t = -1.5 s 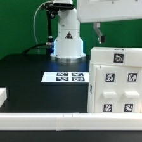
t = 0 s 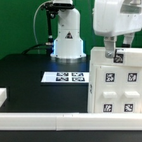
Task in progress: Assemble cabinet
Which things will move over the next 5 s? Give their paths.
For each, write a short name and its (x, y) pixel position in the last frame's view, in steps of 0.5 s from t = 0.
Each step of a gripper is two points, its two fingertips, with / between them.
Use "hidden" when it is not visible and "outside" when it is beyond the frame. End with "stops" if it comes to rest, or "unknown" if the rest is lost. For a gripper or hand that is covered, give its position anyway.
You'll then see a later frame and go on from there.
white cabinet top: (118, 56) (118, 58) (120, 58) (120, 58) (120, 58) (119, 57) (121, 58) stops
gripper: (112, 57)/(124, 52) (111, 55)/(125, 53) (108, 53)/(133, 55) (107, 53)/(133, 55) (112, 52)/(131, 56) (116, 52)/(125, 56) (119, 52)/(123, 57) (125, 34)/(138, 34) (125, 34)/(138, 35) (125, 35)/(138, 36) (125, 38)/outside

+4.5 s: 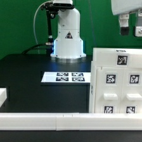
white cabinet top: (121, 58) (121, 58) (121, 58) (121, 58) (121, 58) (121, 58) (121, 58) (121, 58) (121, 58) (118, 57) (118, 55)
white cabinet body with doors: (118, 93) (118, 93) (118, 93) (118, 93) (118, 93) (118, 93) (118, 93) (118, 93) (118, 92) (115, 91) (113, 87)
gripper: (125, 35)/(138, 36) (125, 38)/outside (118, 38)/outside (110, 38)/outside (112, 40)/(141, 40) (113, 37)/(133, 38) (125, 42)/(124, 42) (121, 50)/(126, 46) (122, 63)/(127, 58) (118, 62)/(126, 58) (114, 59)/(128, 58)

